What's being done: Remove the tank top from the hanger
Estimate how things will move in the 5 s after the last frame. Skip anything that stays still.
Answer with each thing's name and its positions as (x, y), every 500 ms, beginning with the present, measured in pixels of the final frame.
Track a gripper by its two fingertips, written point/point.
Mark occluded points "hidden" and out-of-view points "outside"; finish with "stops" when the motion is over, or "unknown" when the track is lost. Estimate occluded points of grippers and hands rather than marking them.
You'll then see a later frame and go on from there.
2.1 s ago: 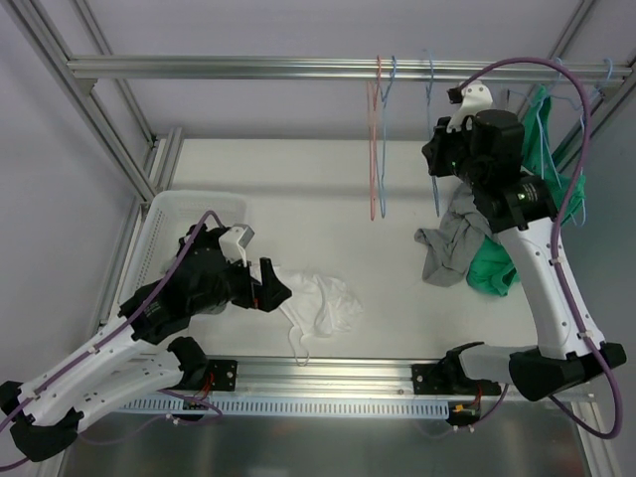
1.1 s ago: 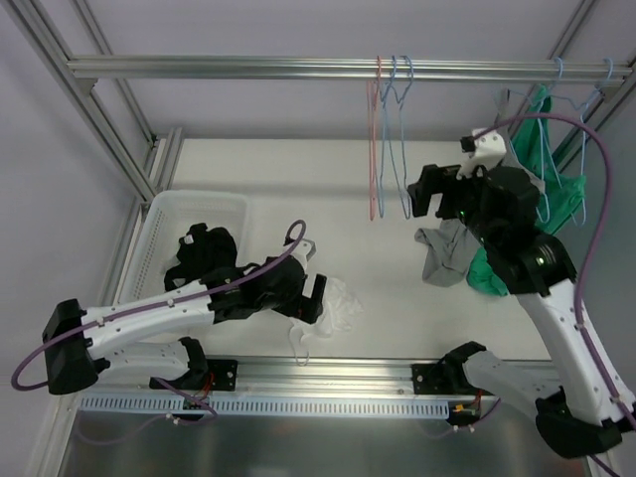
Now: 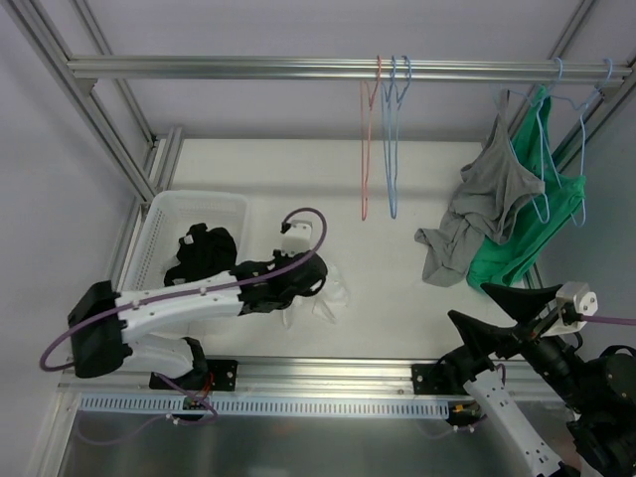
white tank top: (314, 290) (238, 220) (203, 216) (198, 245) (196, 246) stops
grey tank top: (477, 207) (477, 207) (477, 207) (477, 207) (477, 207) (477, 207) (477, 207) (477, 207) (473, 209) (463, 208) (465, 205)
blue wire hanger: (533, 141) (533, 141) (533, 141) (533, 141) (533, 141) (533, 141) (530, 141) (530, 141) (524, 141) (506, 135) (511, 135)
robot's left gripper: (300, 272)/(301, 272) (232, 186)/(233, 186) (177, 208)/(178, 207) (193, 251)/(194, 250) (190, 256)/(192, 255) (155, 228)/(186, 202) (187, 266)/(222, 264) (194, 275)/(227, 275) stops
robot's right gripper: (451, 309)/(483, 283) (452, 308)/(484, 284) (451, 308)/(483, 284) (433, 307)/(462, 285) (425, 305)/(453, 282) (434, 273)/(470, 258) (483, 169)/(536, 167) (506, 147)/(552, 145) (504, 146)/(527, 146) (498, 143)/(502, 143) (502, 135)/(502, 135)

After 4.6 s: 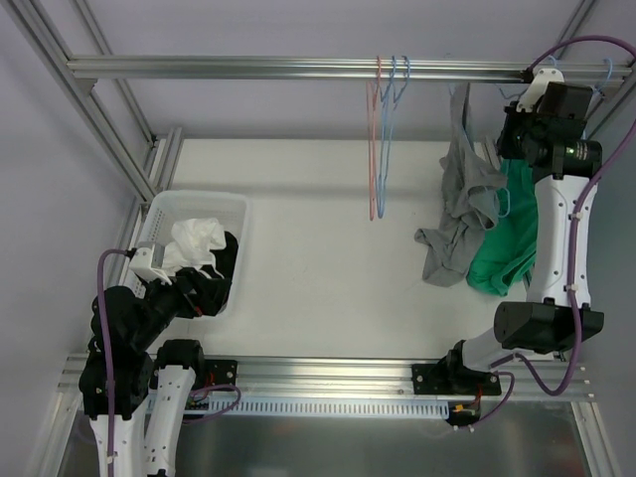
grey tank top: (460, 207) (467, 204) (459, 216) (459, 269) (450, 299) (450, 300) (442, 304) (420, 314) (403, 333) (390, 341) (380, 338)
blue wire hanger: (501, 133) (515, 135) (501, 178) (487, 264) (488, 296) (487, 296) (481, 302) (470, 320) (454, 249) (515, 175) (494, 213)
robot's left gripper: (196, 277)/(229, 278) (198, 277)/(230, 278) (207, 270)/(237, 272) (297, 227)/(325, 256) (415, 211)/(451, 242) (433, 231)/(462, 254) (439, 247)/(439, 248) (361, 207)/(362, 207) (359, 266)/(360, 266) (353, 315)/(354, 315) (299, 284)/(301, 284)
robot's right gripper: (499, 142)/(500, 142) (505, 134)/(505, 134) (490, 179)/(490, 179) (484, 275)/(484, 275) (484, 312)/(484, 312) (479, 305)/(479, 305) (476, 307)/(476, 307) (466, 342)/(466, 342) (447, 289)/(447, 289) (505, 211)/(505, 211) (479, 260)/(479, 260)

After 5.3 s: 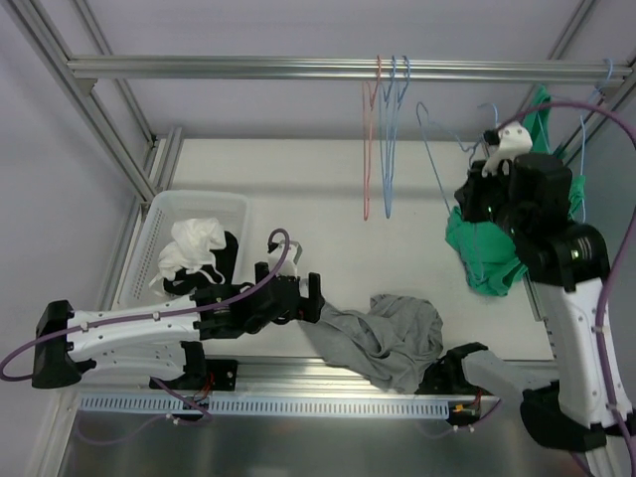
grey tank top: (380, 339) (380, 339) (380, 339) (380, 339) (380, 339) (377, 335) (339, 321) (284, 262) (216, 221) (198, 244) (198, 256)
blue wire hanger: (463, 181) (448, 125) (429, 132) (420, 133) stops
robot's left gripper: (288, 291)/(323, 300) (282, 296)/(314, 309) (283, 300)/(316, 313) (302, 296)/(336, 311) (373, 320)/(404, 344) (379, 329)/(393, 340) (324, 320)/(326, 320) (277, 238)/(280, 238) (179, 156)/(182, 155) (190, 241)/(192, 239) (195, 265)/(197, 263)
robot's right gripper: (458, 193)/(458, 193) (449, 130)/(449, 130) (426, 142)/(426, 142) (415, 167)/(456, 162) (482, 236)/(531, 236) (478, 270)/(525, 261) (485, 283)/(533, 270) (488, 284)/(536, 271) (485, 283)/(533, 269) (471, 280)/(516, 265) (463, 282)/(506, 265)

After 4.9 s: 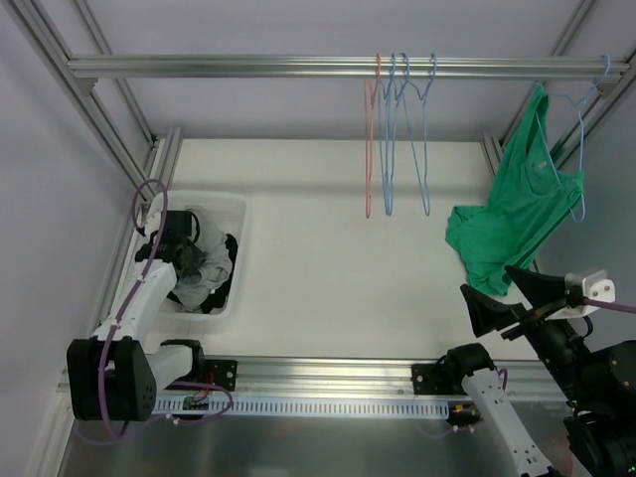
green tank top: (516, 209) (516, 209) (516, 209) (516, 209) (516, 209) (507, 212) (500, 211) (498, 204) (494, 193) (488, 196) (479, 222)
blue wire hanger: (569, 138) (569, 138) (569, 138) (569, 138) (569, 138) (560, 138) (551, 136) (542, 134) (530, 125) (524, 146) (511, 203)
robot's left gripper: (195, 265)/(197, 264) (166, 248)/(190, 225) (182, 258)/(216, 251) (181, 278)/(216, 274) (192, 278)/(226, 279) (194, 280)/(228, 282) (193, 280)/(228, 282) (193, 280)/(228, 282) (193, 280)/(228, 282) (193, 280)/(228, 282) (225, 260)/(251, 272)
robot's right gripper: (464, 282)/(507, 265) (454, 266)/(496, 253) (476, 179)/(527, 175) (524, 148)/(577, 150) (552, 145)/(607, 144) (534, 151)/(562, 150) (527, 145)/(535, 145) (534, 140)/(535, 140) (521, 130)/(521, 130) (520, 132)/(520, 132) (508, 203)/(508, 203)

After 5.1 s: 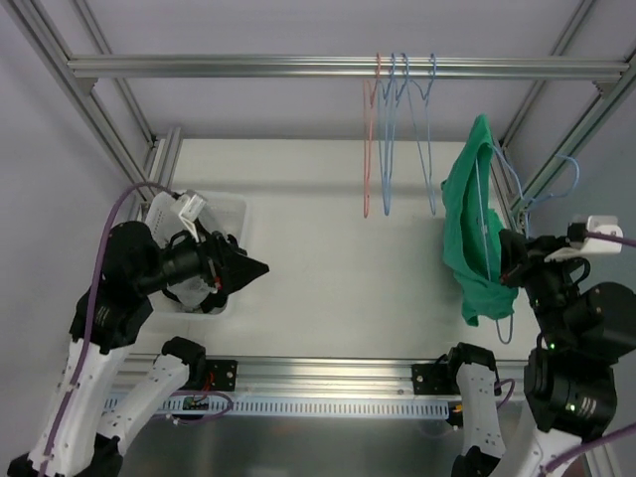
green tank top: (476, 231) (464, 273) (463, 302) (429, 286) (348, 285) (349, 317) (357, 320) stops
blue wire hanger: (507, 221) (518, 284) (519, 296) (487, 277) (418, 266) (414, 194) (515, 191) (561, 184) (503, 170) (467, 135) (438, 133)
robot's left gripper: (247, 251)/(268, 264) (383, 225)/(400, 274) (447, 205)/(453, 213) (362, 193)/(364, 194) (253, 179)/(255, 179) (331, 264)/(333, 264) (352, 327)/(353, 328) (311, 313)/(336, 323) (283, 288)/(320, 299) (272, 286)/(309, 297) (272, 295)/(309, 305)
robot's right gripper: (504, 228)/(504, 228) (515, 300)/(515, 300) (521, 306)/(521, 306) (490, 284)/(490, 284) (445, 293)/(445, 293) (400, 209)/(400, 209) (481, 173)/(481, 173) (520, 237)/(520, 237) (494, 175)/(494, 175) (466, 135)/(466, 135) (434, 139)/(434, 139)

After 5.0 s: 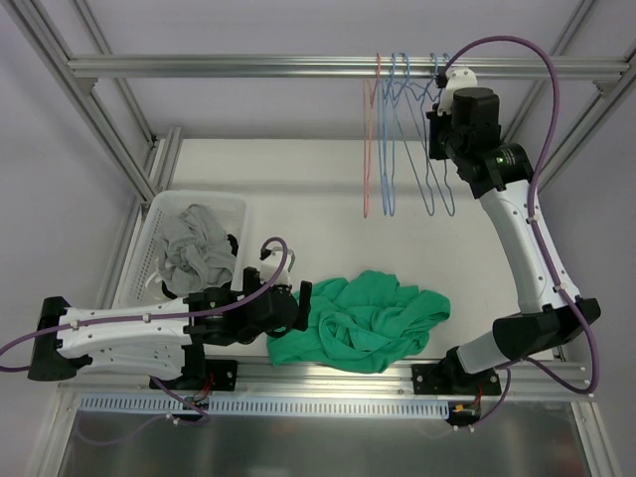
green tank top: (359, 323) (359, 323) (359, 323) (357, 320) (305, 311) (245, 220) (201, 200) (201, 253) (199, 253) stops
robot's left gripper: (272, 295)/(309, 306) (284, 299)/(321, 312) (345, 316)/(373, 342) (358, 326)/(365, 332) (305, 299)/(309, 300) (247, 200)/(252, 199) (181, 197)/(186, 195) (178, 257)/(182, 254) (181, 260)/(185, 257) (177, 267)/(192, 255) (148, 253)/(183, 227)
robot's right gripper: (435, 139)/(435, 139) (438, 169)/(478, 166) (475, 243)/(523, 240) (459, 290)/(501, 269) (462, 305)/(503, 280) (465, 307)/(507, 281) (464, 305)/(506, 279) (458, 303)/(498, 276) (457, 308)/(496, 279) (450, 309)/(487, 278) (447, 297)/(483, 270)

